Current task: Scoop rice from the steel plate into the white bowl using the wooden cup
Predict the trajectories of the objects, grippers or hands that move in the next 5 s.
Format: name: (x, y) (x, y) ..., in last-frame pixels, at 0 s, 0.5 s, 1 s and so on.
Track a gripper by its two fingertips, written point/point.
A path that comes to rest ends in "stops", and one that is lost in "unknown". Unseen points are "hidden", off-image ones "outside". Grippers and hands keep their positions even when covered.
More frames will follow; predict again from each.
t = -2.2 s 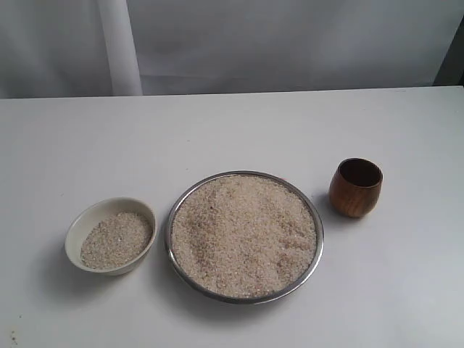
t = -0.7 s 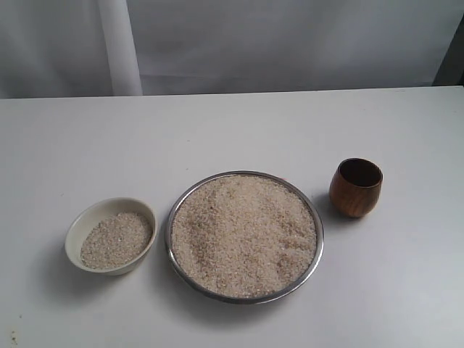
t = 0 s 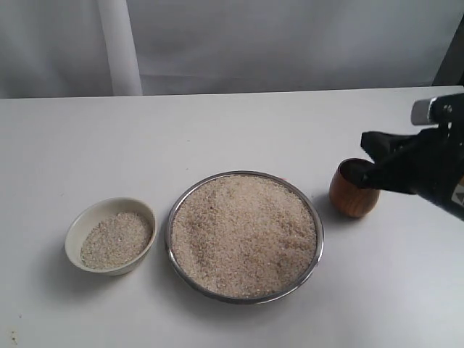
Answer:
robot's right gripper: (367, 139)/(367, 139) (380, 196)/(380, 196) (375, 207)/(375, 207) (362, 219)/(406, 211) (348, 213)/(410, 200) (340, 194)/(402, 178) (331, 202)/(387, 187) (323, 197)/(377, 183) (321, 192)/(375, 180) (317, 186)/(370, 174) (322, 185)/(364, 175)

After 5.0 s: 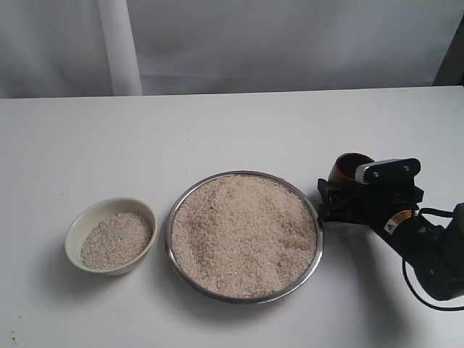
wooden cup: (352, 181) (354, 181) (360, 166) (373, 137) (355, 129) (312, 149) (309, 174) (306, 198) (275, 205) (255, 212) (246, 221)
robot's right gripper: (322, 185)/(364, 175) (323, 184)/(362, 176) (327, 169)/(368, 157) (357, 162)/(397, 132) (349, 132)/(365, 78) (322, 175)/(310, 128) (320, 209)/(298, 167) (326, 212)/(302, 171) (303, 219)/(279, 179) (276, 230)/(253, 191) (268, 243)/(246, 202)

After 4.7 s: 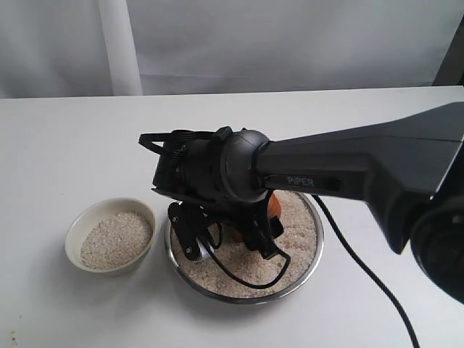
wooden cup: (252, 215) (242, 224) (237, 226) (232, 228) (229, 230) (233, 233) (228, 236) (225, 234) (218, 220) (204, 192) (159, 160)
steel plate of rice: (244, 236) (244, 236) (242, 237) (240, 238) (239, 239) stops
robot's right gripper: (274, 233)/(251, 193) (263, 248)/(242, 207) (253, 259)/(237, 216) (243, 264)/(234, 220) (234, 267)/(231, 222) (243, 266)/(245, 220) (226, 270)/(231, 224) (223, 268)/(229, 222) (218, 259)/(221, 214) (197, 236)/(207, 197) (180, 211)/(191, 169)

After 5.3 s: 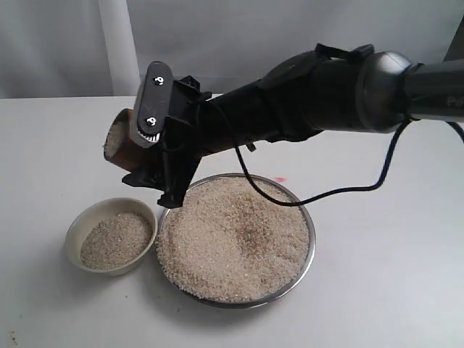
wooden cup: (133, 141) (120, 171) (124, 180) (128, 185) (122, 187) (119, 188) (117, 188) (113, 192) (109, 197) (95, 192) (91, 96)
robot's right gripper: (129, 182)/(139, 130) (120, 209)/(116, 156) (131, 209)/(120, 157) (141, 212)/(124, 164) (139, 209)/(114, 165) (139, 200)/(109, 159) (142, 197)/(102, 165) (141, 196)/(97, 169) (136, 199)/(89, 176) (129, 204)/(80, 181) (82, 139)/(85, 71)

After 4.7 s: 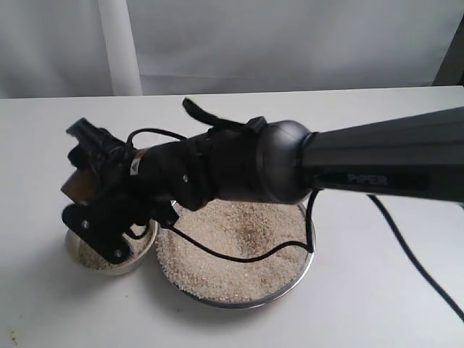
wooden cup: (91, 184) (91, 38) (150, 80) (201, 102) (243, 122) (263, 145) (273, 165) (268, 183) (255, 200) (242, 214) (231, 224)
robot's right gripper: (118, 199)/(77, 160) (78, 86)/(107, 28) (151, 129)/(178, 82) (186, 144)/(211, 102) (247, 155)/(254, 104) (266, 170)/(257, 121) (284, 179)/(261, 139) (284, 185)/(254, 152) (271, 205)/(238, 174) (254, 225)/(223, 191) (244, 243)/(219, 203)

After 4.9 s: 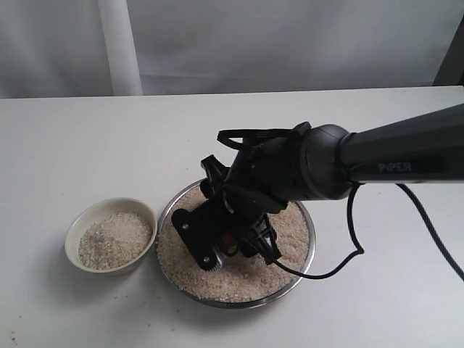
wooden cup: (232, 223) (225, 225) (217, 222) (211, 215) (207, 206) (182, 184) (142, 157) (113, 141) (123, 163) (130, 182) (126, 184)
robot's right gripper: (246, 239)/(220, 201) (233, 255)/(222, 210) (218, 256)/(221, 212) (219, 259)/(225, 216) (203, 249)/(212, 205) (196, 239)/(209, 197) (162, 199)/(174, 153) (108, 185)/(113, 133) (128, 208)/(114, 158) (146, 207)/(122, 163) (146, 200)/(117, 158)

